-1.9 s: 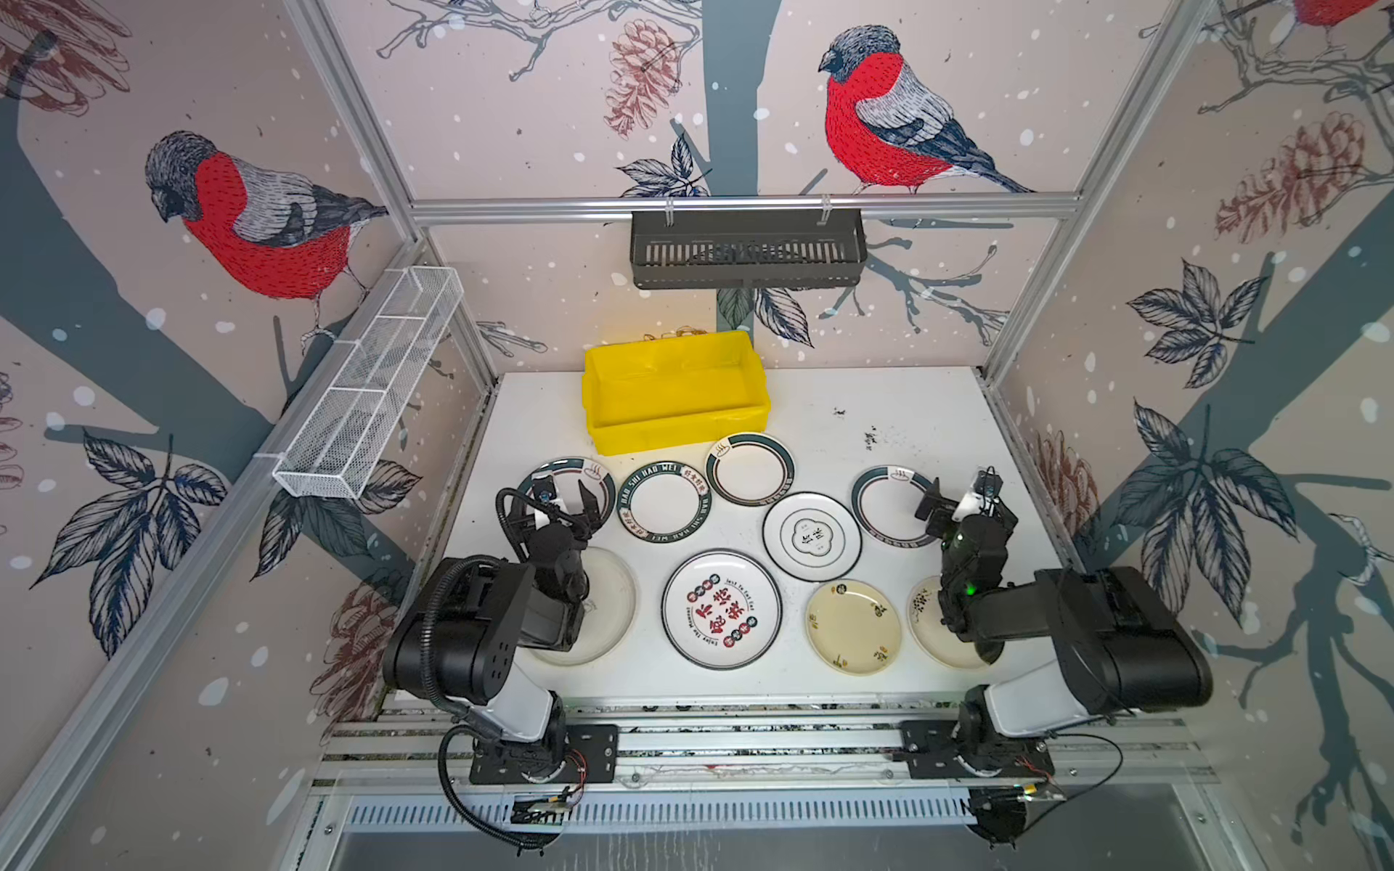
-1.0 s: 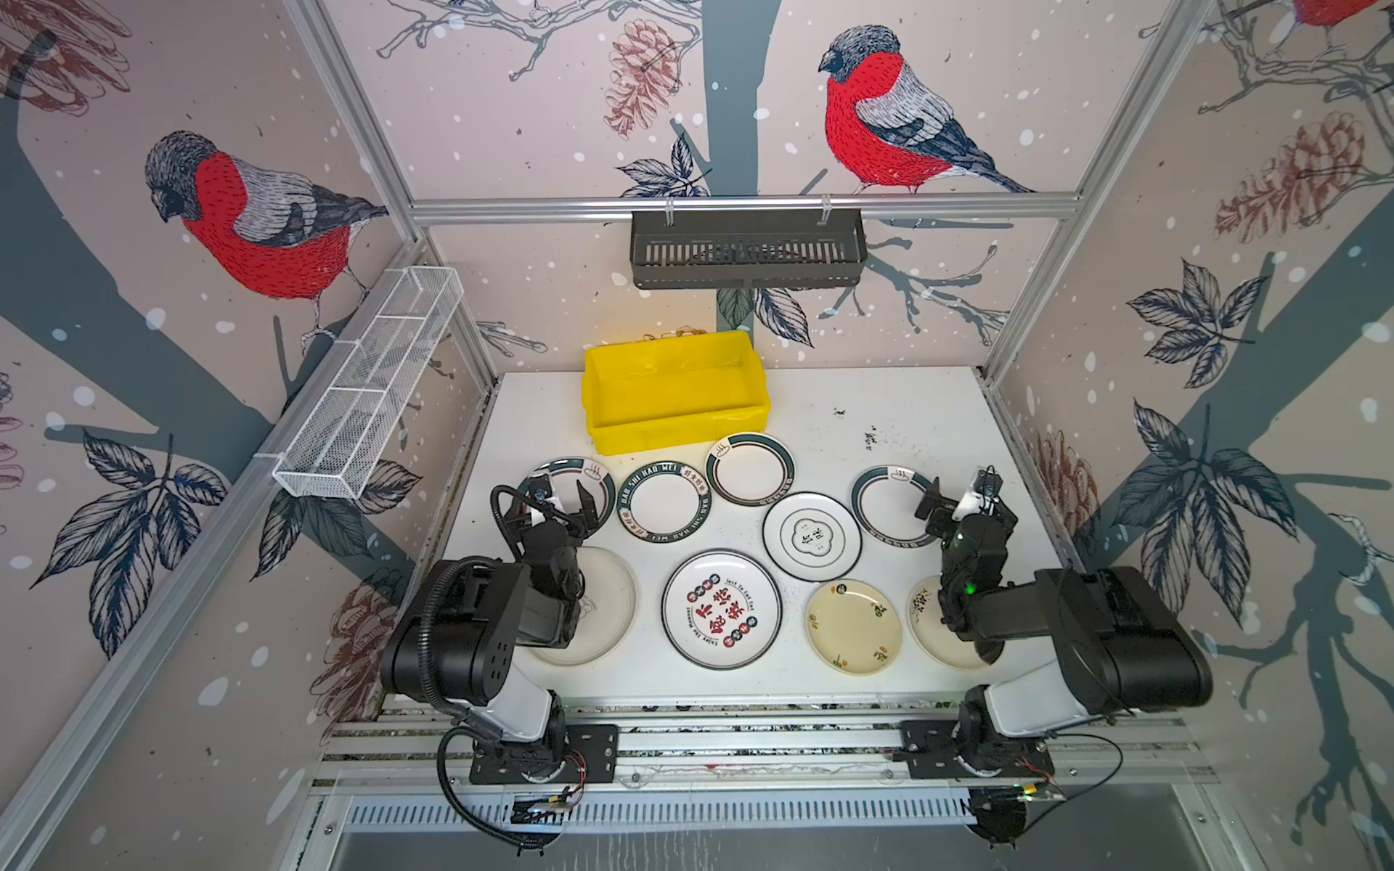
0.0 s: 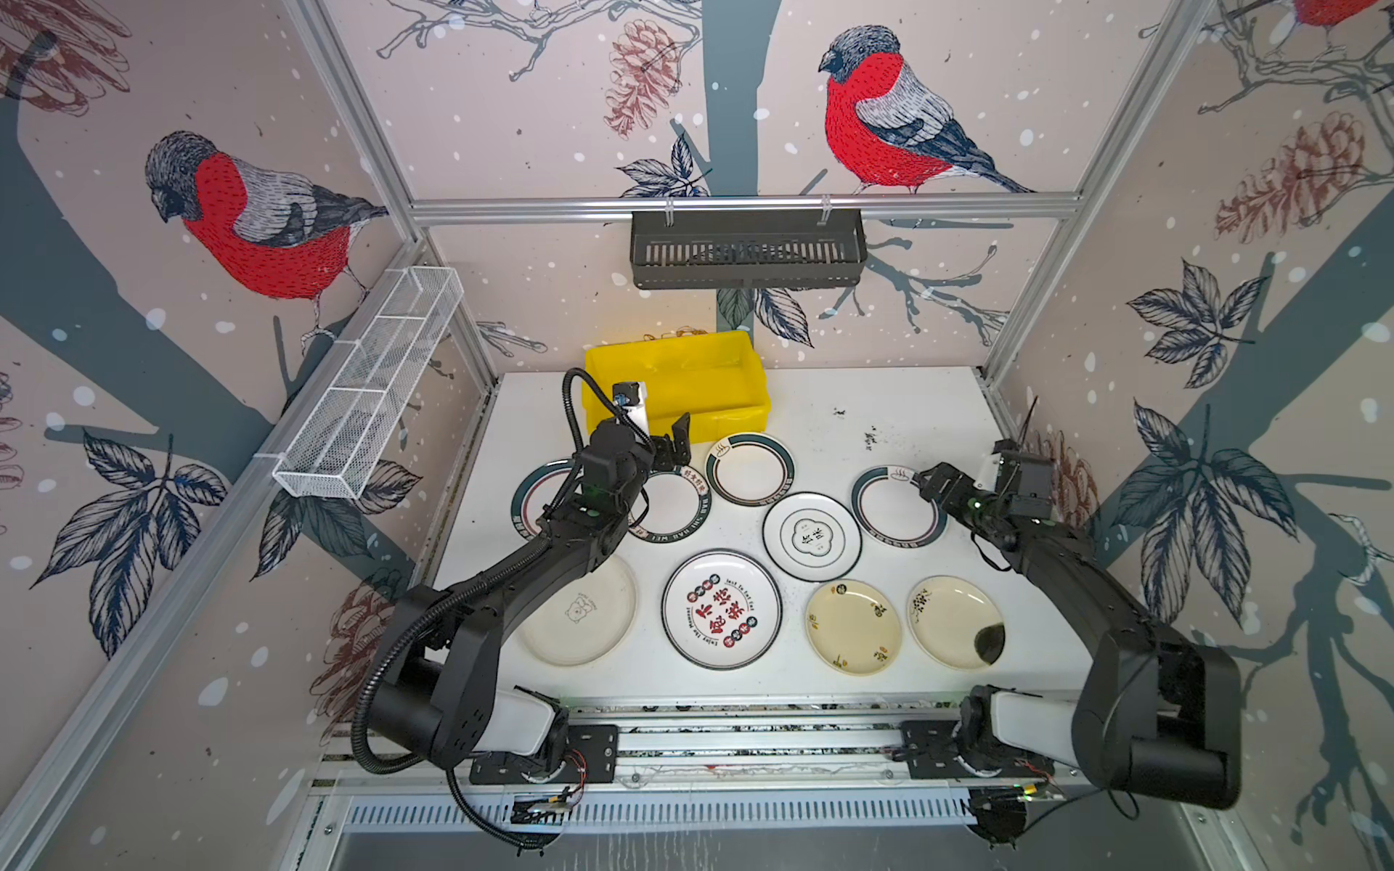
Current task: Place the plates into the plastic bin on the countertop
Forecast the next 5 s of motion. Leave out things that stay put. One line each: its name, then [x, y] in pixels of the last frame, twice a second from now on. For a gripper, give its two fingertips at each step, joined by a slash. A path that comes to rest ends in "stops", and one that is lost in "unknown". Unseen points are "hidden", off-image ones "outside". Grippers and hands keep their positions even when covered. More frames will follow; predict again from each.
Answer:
white plate with green and red rim: [897, 505] [897, 505] [897, 505] [897, 505] [897, 505] [901, 501] [904, 482] [886, 458] [857, 446] [834, 446] [826, 446]
robot's left gripper: [633, 412]/[686, 415] [655, 414]/[705, 419] [651, 423]/[700, 427] [647, 425]/[697, 427] [644, 427]/[694, 426] [650, 431]/[698, 430] [661, 431]/[708, 433] [708, 440]/[746, 440] [756, 442]/[784, 444] [774, 451]/[790, 451] [785, 445]/[788, 445]
robot's right gripper: [923, 474]/[961, 501] [925, 517]/[947, 539] [928, 524]/[943, 541] [931, 522]/[941, 536] [935, 523]/[939, 531] [939, 519]/[940, 520] [946, 506]/[947, 507] [921, 478]/[922, 479] [899, 467]/[899, 468] [878, 466]/[878, 467] [860, 468]/[863, 470]

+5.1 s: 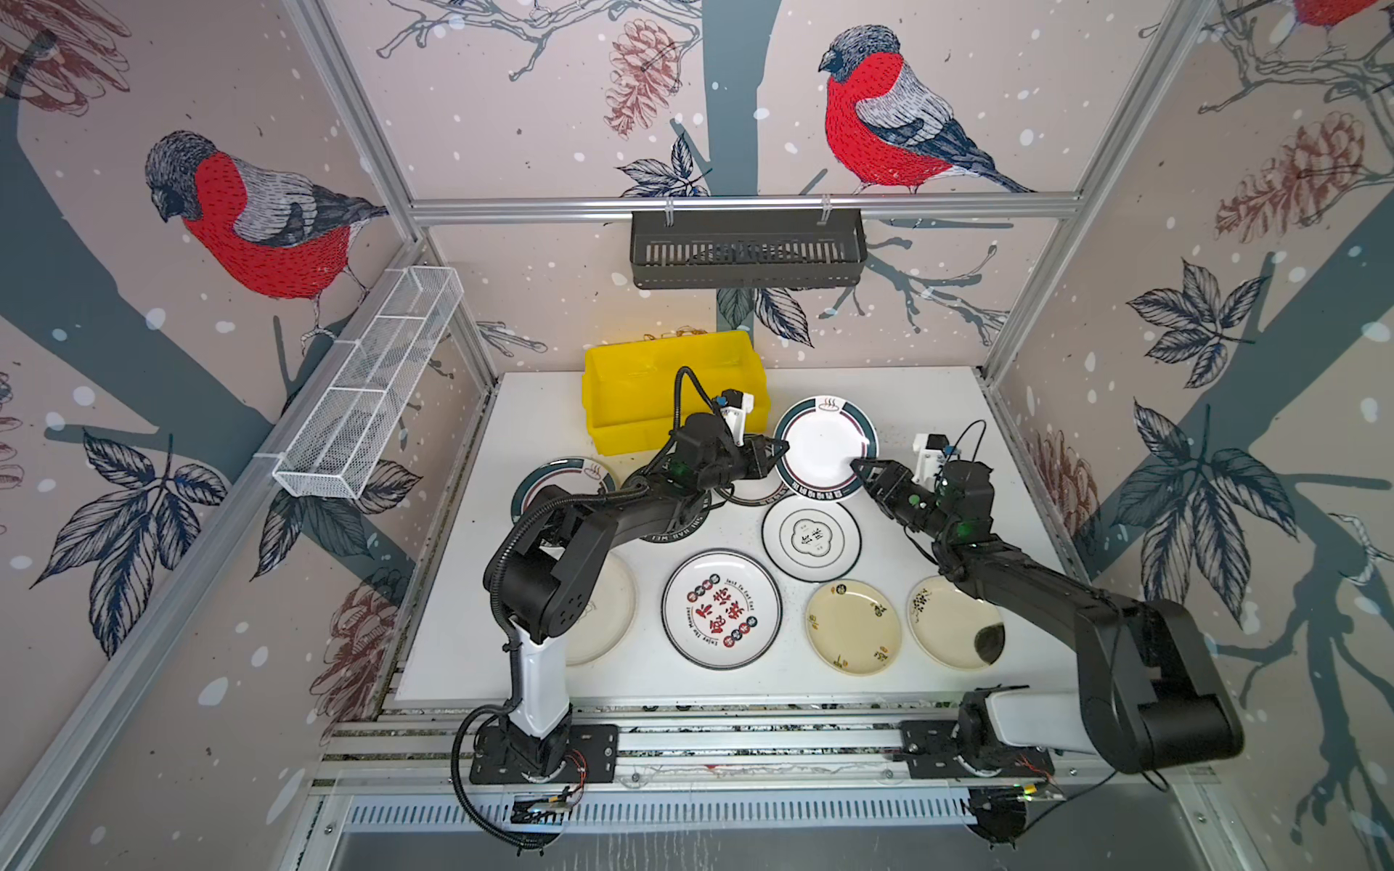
white plate with green and red rim: [826, 446] [768, 404] [690, 372] [671, 375] [697, 379] [710, 396] stops
robot's left gripper: [786, 445]/[788, 445] [740, 411]/[742, 411] [660, 381]/[662, 380] [644, 380]/[647, 379] [673, 380]/[676, 379] [673, 393]/[689, 391] [665, 385]/[701, 381] [661, 401]/[705, 397] [643, 422]/[691, 417] [635, 477]/[681, 474] [659, 489]/[703, 491]
robot's right gripper: [855, 463]/[863, 474] [863, 448]/[889, 467] [872, 455]/[903, 474] [880, 460]/[913, 480] [890, 461]/[924, 483] [894, 464]/[929, 485] [891, 454]/[927, 473] [864, 474]/[902, 490] [856, 501]/[893, 516] [847, 507]/[880, 520] [849, 525]/[872, 536]

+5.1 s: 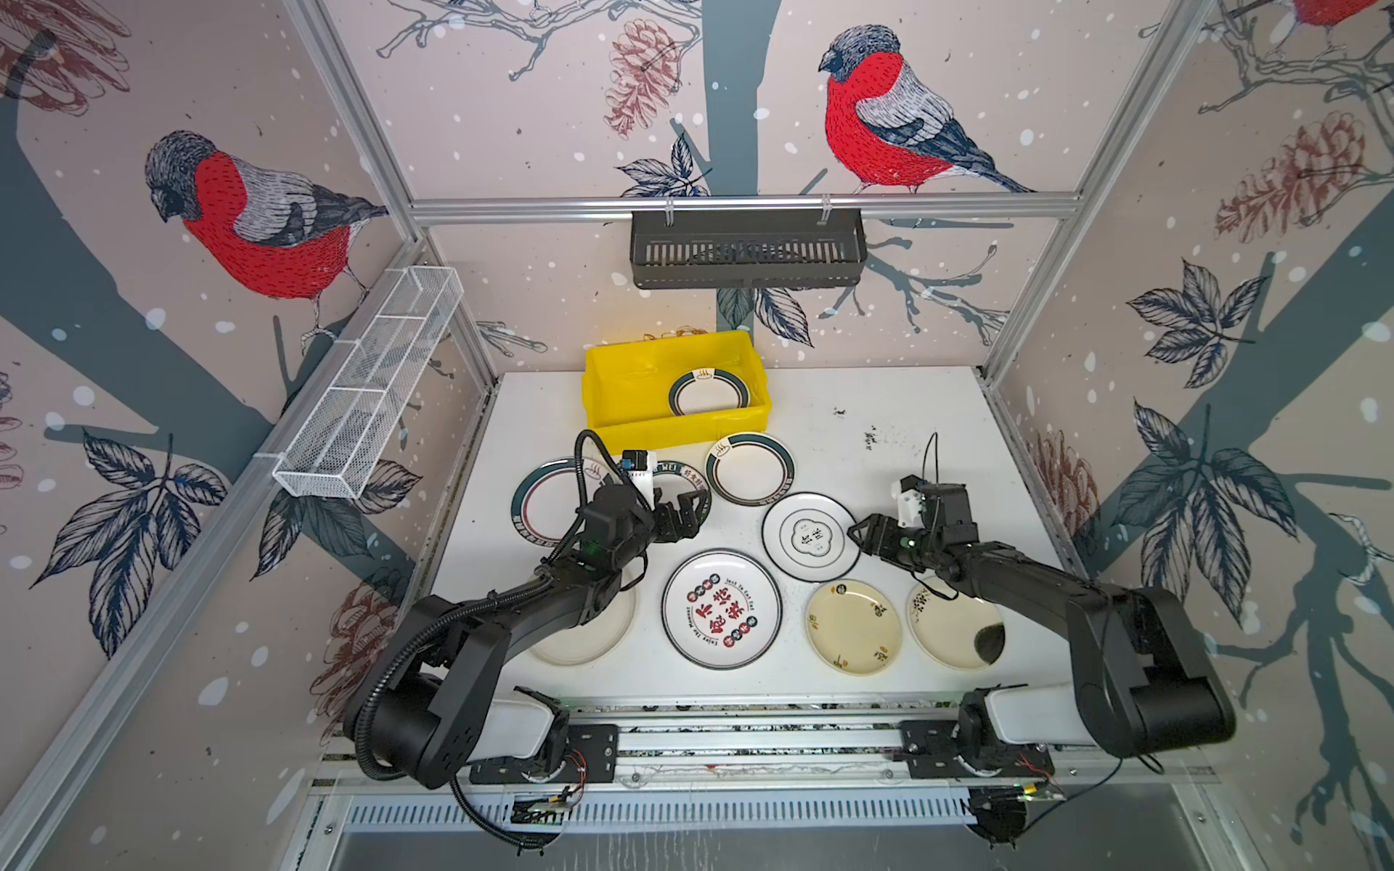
white plate with thin black rim: [810, 536] [810, 536] [810, 536] [810, 536] [819, 530] [839, 521] [850, 507] [847, 491] [840, 486] [834, 490] [829, 492]
robot's left gripper: [662, 491]/[705, 494] [670, 492]/[711, 496] [673, 495]/[714, 499] [673, 495]/[713, 499] [673, 494]/[714, 499] [674, 495]/[714, 500] [684, 492]/[725, 497] [726, 462]/[766, 466] [756, 472]/[788, 475] [775, 476]/[792, 477] [788, 471]/[789, 471]
robot's right gripper: [850, 529]/[872, 539] [844, 531]/[860, 541] [844, 530]/[855, 538] [850, 533]/[855, 536] [864, 525]/[866, 526] [886, 517]/[887, 518] [900, 512]/[901, 513] [897, 496]/[898, 497] [890, 492]/[891, 493] [886, 493]/[887, 494] [877, 495]/[878, 495]

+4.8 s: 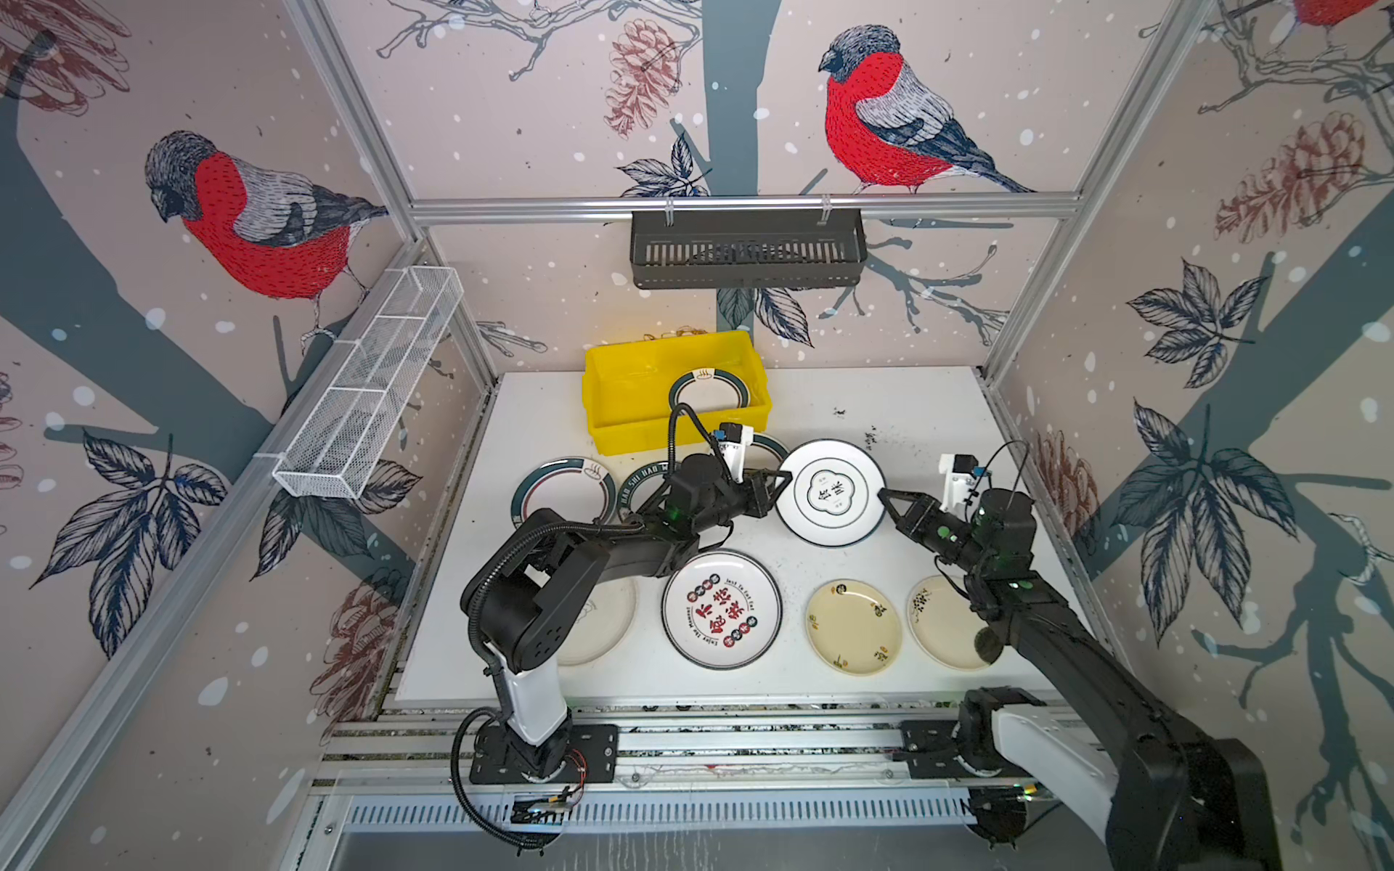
white plate with thin black rim: [830, 492] [820, 484] [784, 442] [741, 402] [709, 378] [694, 371] [698, 377] [705, 384] stops
robot's left gripper: [785, 476]/[792, 476] [786, 472]/[788, 472] [746, 425]/[748, 425] [710, 390]/[713, 391] [670, 365]/[673, 365] [660, 362]/[662, 361] [668, 361]/[670, 361] [679, 368]/[682, 368] [662, 376]/[701, 371] [661, 374]/[701, 371] [632, 383]/[677, 379]
robot's right gripper: [881, 493]/[881, 494] [869, 485]/[886, 495] [872, 482]/[898, 498] [875, 480]/[904, 498] [879, 476]/[909, 494] [887, 479]/[918, 498] [892, 486]/[924, 506] [895, 487]/[928, 507] [898, 491]/[930, 512] [896, 487]/[928, 506] [848, 489]/[879, 504]

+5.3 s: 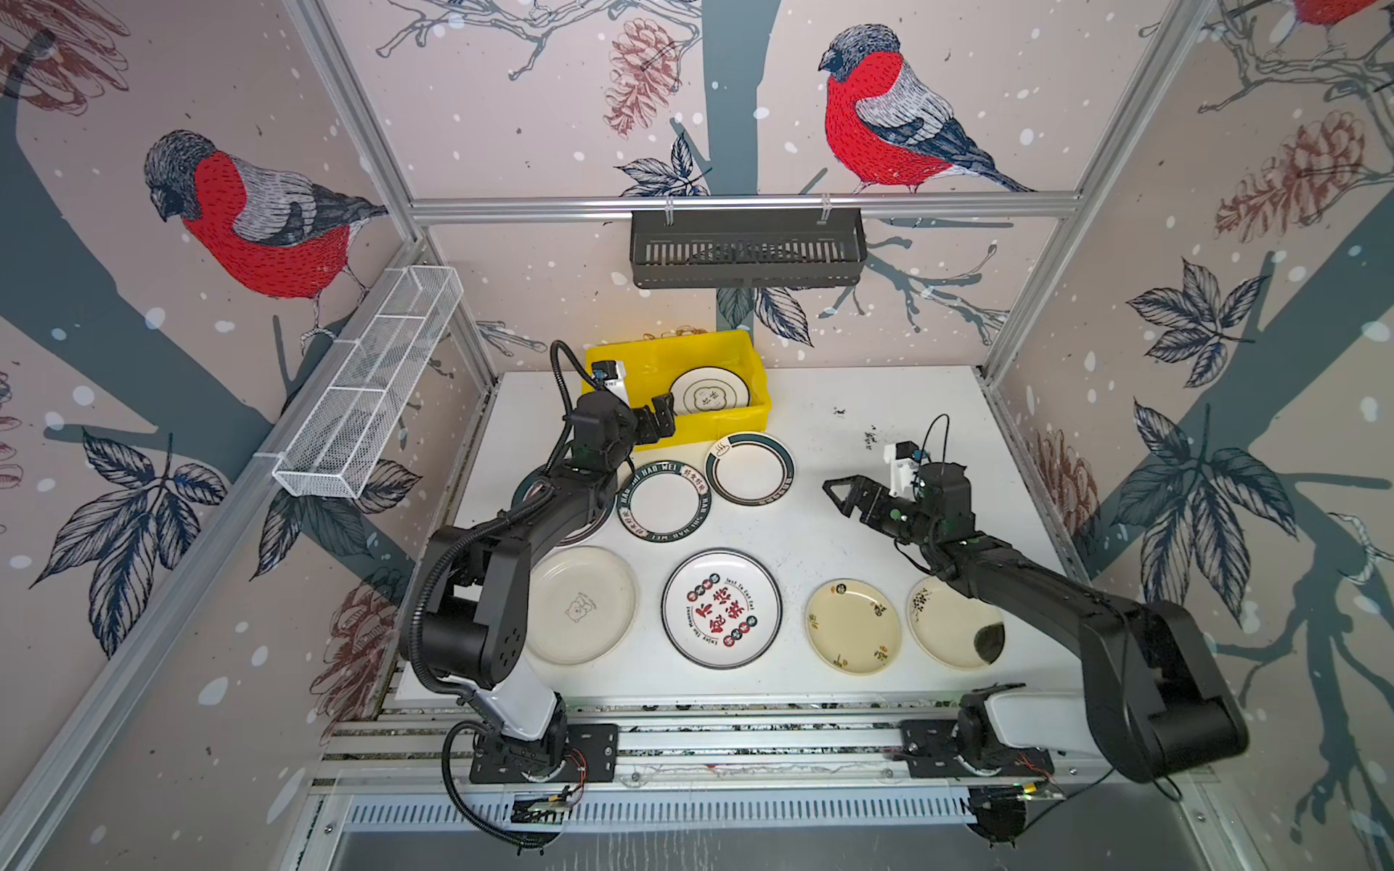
robot's left gripper: [626, 404]/[671, 398] [631, 483]/[674, 477] [649, 500]/[690, 501] [655, 499]/[695, 501] [655, 499]/[695, 501] [657, 500]/[696, 501] [660, 500]/[699, 501] [669, 505]/[706, 506] [682, 507]/[706, 507] [692, 508]/[704, 508] [700, 499]/[701, 499]
robot's right gripper: [827, 485]/[854, 499] [801, 478]/[824, 493] [788, 477]/[812, 493] [781, 472]/[795, 483] [783, 478]/[789, 482] [791, 480]/[792, 481] [803, 482]/[804, 482] [804, 485]/[804, 485] [789, 488]/[789, 488] stops

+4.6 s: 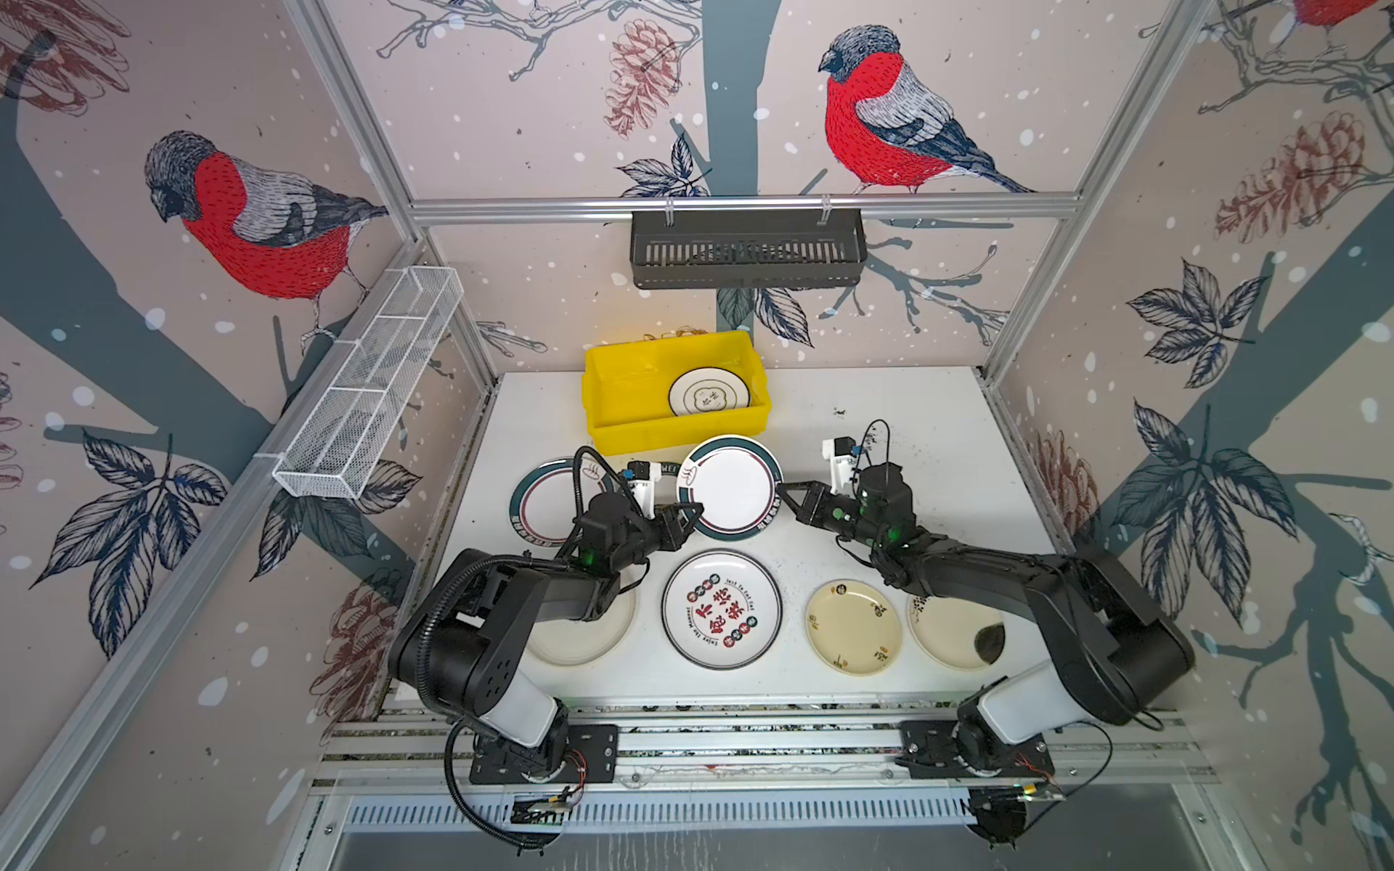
white plate with green and red rim: [730, 488] [736, 486] [736, 494] [731, 494] [729, 453] [726, 410] [714, 389] [699, 370] [702, 365] [706, 375] [707, 387]
robot's left gripper: [695, 508]/[703, 508] [700, 501]/[702, 500] [699, 509]/[701, 509] [697, 506]/[699, 506] [693, 465]/[695, 465] [696, 420]/[698, 420] [678, 404]/[680, 403] [668, 383]/[670, 382] [675, 381]/[677, 380] [680, 382]/[683, 381] [673, 389]/[695, 384]
robot's right gripper: [778, 488]/[779, 488] [772, 489]/[784, 493] [781, 469]/[809, 471] [820, 455]/[863, 462] [831, 456]/[878, 462] [818, 472]/[862, 466] [831, 486]/[873, 477] [843, 498]/[885, 491] [850, 505]/[892, 504] stops

